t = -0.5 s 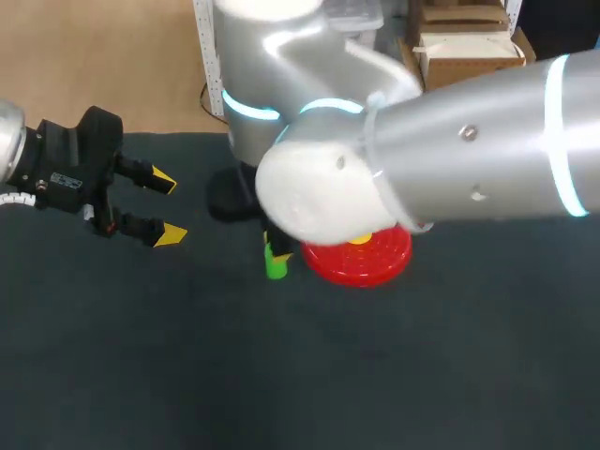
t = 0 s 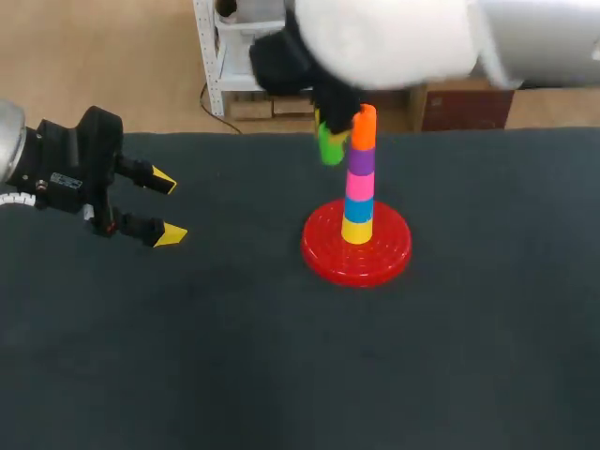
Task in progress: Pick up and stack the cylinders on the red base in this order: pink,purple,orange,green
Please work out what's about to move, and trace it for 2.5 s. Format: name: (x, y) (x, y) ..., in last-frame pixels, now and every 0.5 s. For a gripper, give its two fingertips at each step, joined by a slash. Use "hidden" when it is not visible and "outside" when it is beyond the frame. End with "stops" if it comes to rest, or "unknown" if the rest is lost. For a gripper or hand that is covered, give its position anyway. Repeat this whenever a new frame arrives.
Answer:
green cylinder: (331, 143) (353, 108) (367, 87) (369, 89) (369, 93) (367, 96)
robot's right gripper: (336, 136)/(328, 123) (366, 78)/(358, 65) (372, 81)/(365, 69) (374, 86)/(367, 73) (375, 88)/(368, 76) (372, 91)/(365, 79)

